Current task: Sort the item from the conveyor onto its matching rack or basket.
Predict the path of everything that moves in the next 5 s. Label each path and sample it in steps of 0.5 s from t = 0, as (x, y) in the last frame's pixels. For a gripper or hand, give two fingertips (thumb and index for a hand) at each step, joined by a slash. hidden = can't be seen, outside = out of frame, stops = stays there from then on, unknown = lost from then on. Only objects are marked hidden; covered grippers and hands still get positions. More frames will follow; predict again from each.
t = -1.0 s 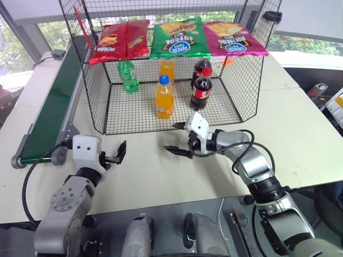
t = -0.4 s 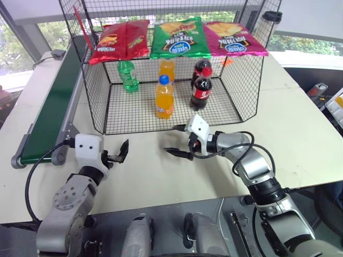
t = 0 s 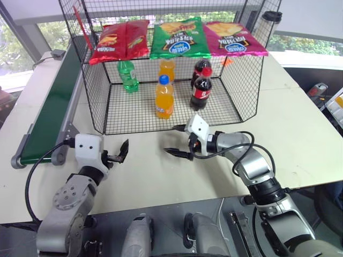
green soda bottle with yellow cap: hidden hidden (57, 39) (64, 46) (58, 60) (50, 78) (39, 97) (25, 122) (21, 137) (27, 124) (73, 105)
left gripper: (91, 140)/(129, 139) (90, 141)/(128, 139) (89, 141)/(126, 140) (88, 140)/(125, 138) (60, 141)/(101, 138) (23, 144)/(66, 140) (12, 147)/(55, 142) (10, 143)/(53, 139) (16, 142)/(45, 138) (23, 130)/(53, 125) (66, 115)/(95, 112)
right gripper: (171, 128)/(163, 149) (171, 128)/(163, 149) (171, 128)/(163, 149) (171, 128)/(163, 149) (167, 129)/(160, 152) (162, 129)/(157, 155) (161, 127)/(156, 154) (162, 126)/(156, 153) (163, 126)/(157, 152) stops
human hand: outside outside (53, 35)/(65, 36) (35, 27)/(50, 37) outside outside outside outside outside outside outside

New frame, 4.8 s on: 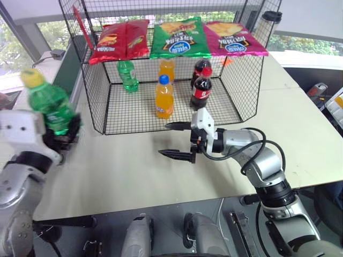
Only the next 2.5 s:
green soda bottle with yellow cap: (53, 107) (103, 102) (125, 101) (125, 103) stops
left gripper: (46, 118)/(79, 113) (95, 112)/(119, 110) (115, 109)/(137, 108) (109, 104)/(137, 103) (100, 114)/(132, 112) (93, 134)/(129, 133)
right gripper: (164, 126)/(158, 151) (166, 125)/(159, 149) (167, 124)/(159, 149) (169, 124)/(161, 148) (171, 125)/(163, 148) (173, 125)/(165, 147)

